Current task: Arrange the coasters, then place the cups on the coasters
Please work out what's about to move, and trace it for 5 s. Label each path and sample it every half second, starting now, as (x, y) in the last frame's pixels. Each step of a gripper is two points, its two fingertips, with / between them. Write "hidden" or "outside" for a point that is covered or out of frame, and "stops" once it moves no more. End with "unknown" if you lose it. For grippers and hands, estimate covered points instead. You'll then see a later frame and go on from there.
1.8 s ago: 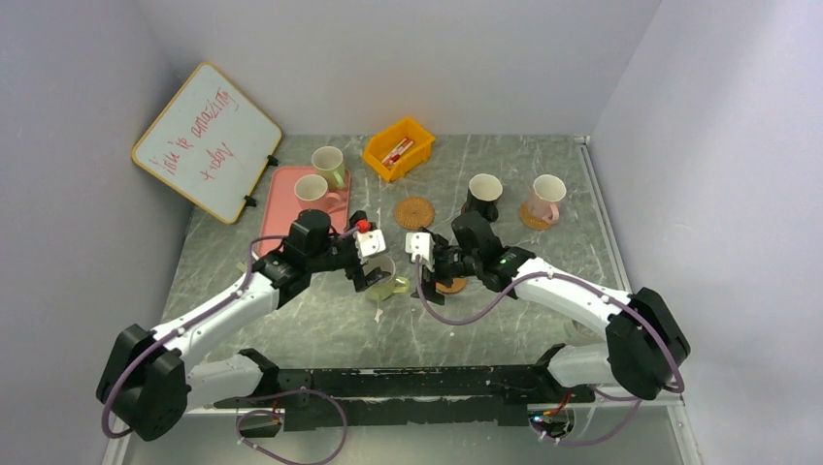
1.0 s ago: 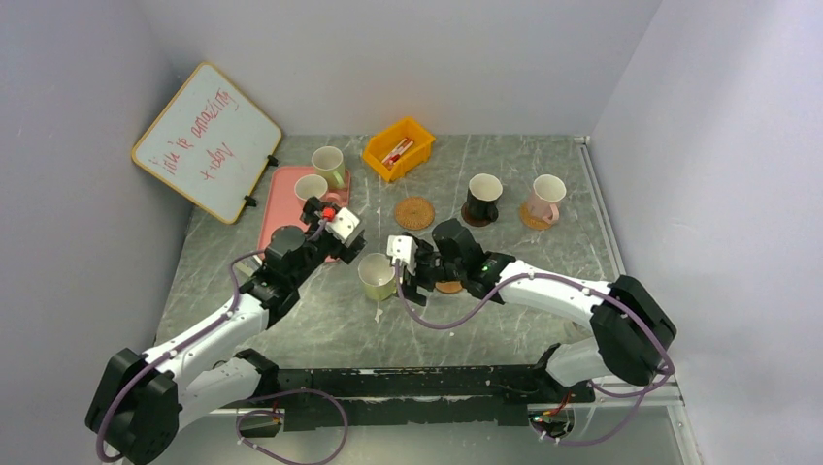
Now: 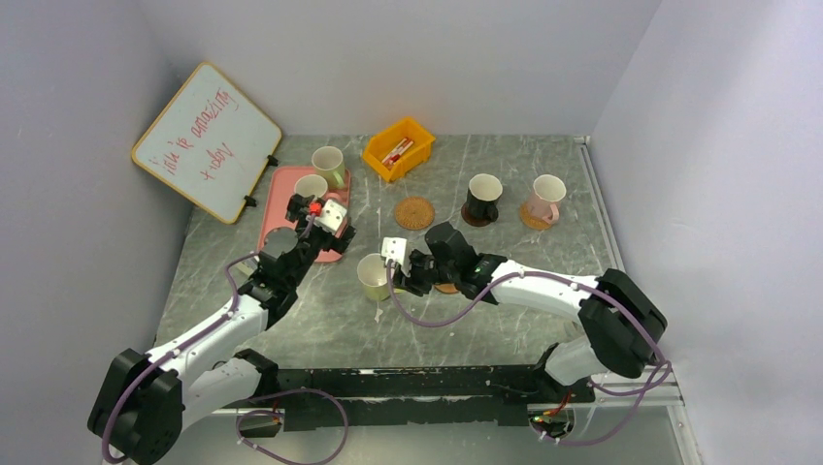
light green mug: (375, 276) (375, 276) (374, 276) (381, 267) (392, 252) (406, 214) (414, 184) (417, 185) (419, 186) (418, 190) (418, 192)
robot's right gripper: (392, 286)/(394, 274) (391, 284)/(393, 274) (391, 281)/(392, 275) (392, 278)/(393, 272) (403, 269)/(405, 263) (420, 226)/(423, 221) (426, 194)/(430, 190) (426, 192)/(431, 189) (426, 195)/(431, 192) stops

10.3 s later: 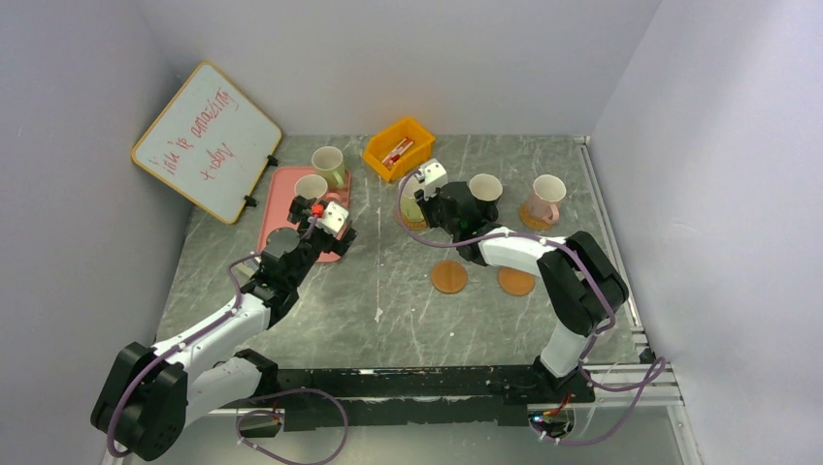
robot's left gripper: (317, 199)/(350, 220) (317, 198)/(351, 219) (317, 198)/(350, 219) (317, 198)/(350, 219) (317, 198)/(350, 219) (317, 198)/(350, 219) (318, 198)/(351, 219) (318, 198)/(351, 219) (311, 202)/(345, 221) (293, 189)/(329, 202) (291, 164)/(325, 175)
robot's right gripper: (419, 204)/(426, 199) (417, 205)/(426, 199) (415, 207)/(425, 200) (416, 210)/(430, 201) (407, 217)/(435, 199) (406, 207)/(436, 189) (415, 178)/(448, 154) (424, 194)/(456, 169) (422, 205)/(452, 180) stops

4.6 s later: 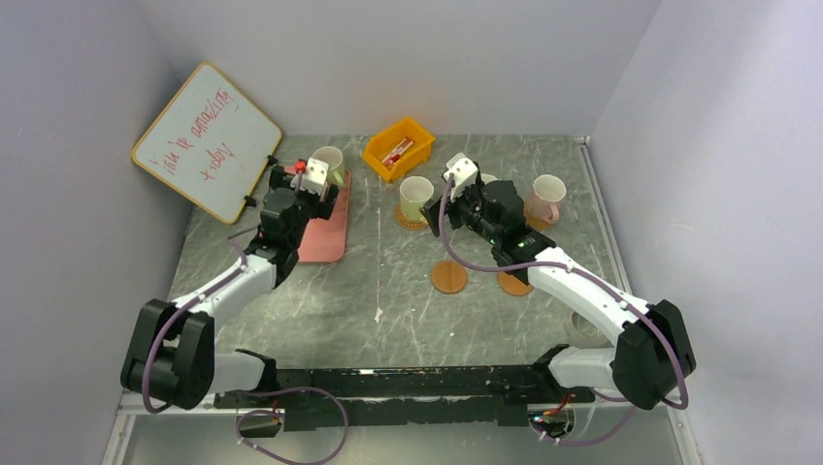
pink mug: hidden (314, 195) (314, 195) (314, 195) (314, 195) (314, 195) (314, 195) (314, 195) (321, 199) (352, 222) (369, 241)
robot's left gripper: (290, 175)/(326, 188) (292, 162)/(325, 174) (288, 172)/(321, 180) (292, 169)/(325, 178) (297, 179)/(329, 188) (298, 181)/(329, 190) (299, 182)/(330, 191) (301, 182)/(330, 191) (304, 180)/(332, 191) (334, 199)/(358, 218) (363, 222)/(381, 248)

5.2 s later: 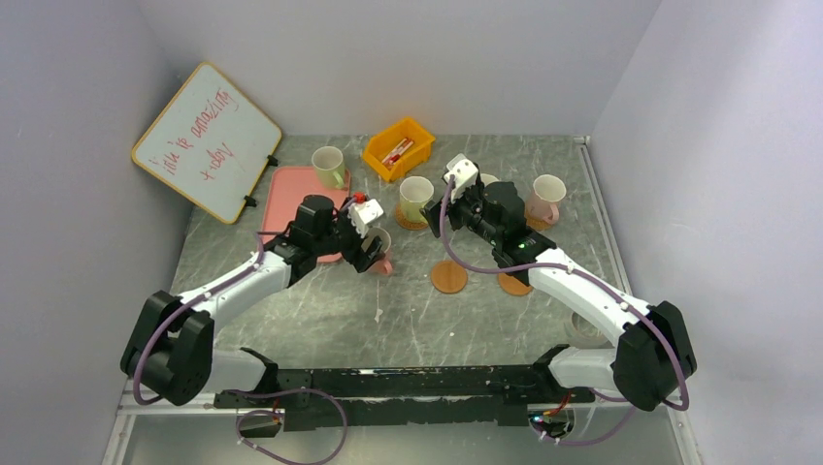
robot's left gripper: (367, 228)/(384, 254) (368, 232)/(384, 258) (370, 225)/(387, 255) (338, 201)/(365, 224) (301, 193)/(335, 205) stops
robot's right gripper: (420, 209)/(449, 184) (420, 210)/(447, 185) (419, 211)/(446, 186) (402, 243)/(421, 210) (388, 281)/(398, 245) (380, 276)/(393, 241) (382, 270)/(399, 238) (383, 264)/(398, 237) (382, 266)/(393, 243) (387, 259)/(393, 248) (389, 255)/(390, 254)

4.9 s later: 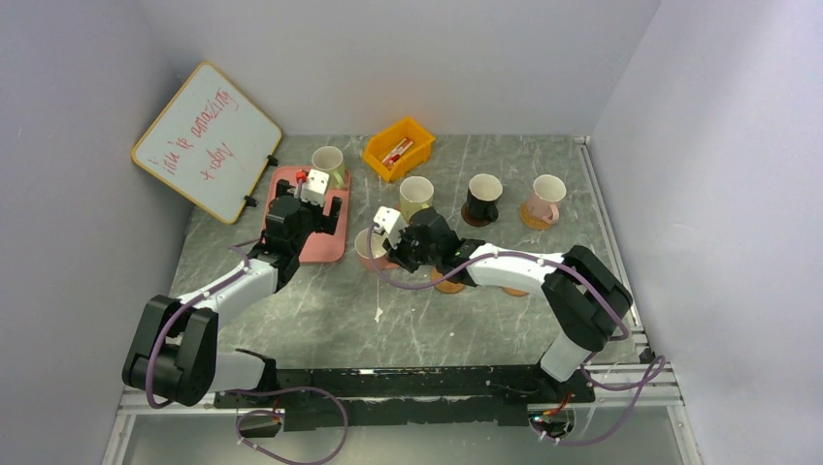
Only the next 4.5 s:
pink mug: (372, 250) (376, 246) (388, 234) (398, 223) (430, 202) (462, 187) (490, 197) (506, 220) (529, 230) (545, 236)
robot's right gripper: (389, 255)/(390, 254) (392, 254)/(393, 251) (401, 242)/(403, 239) (408, 232)/(410, 229) (441, 201)/(443, 198) (479, 201)/(481, 198) (506, 212)/(509, 210) (516, 233)/(519, 230) (540, 238)/(543, 236) (552, 252)/(555, 250)

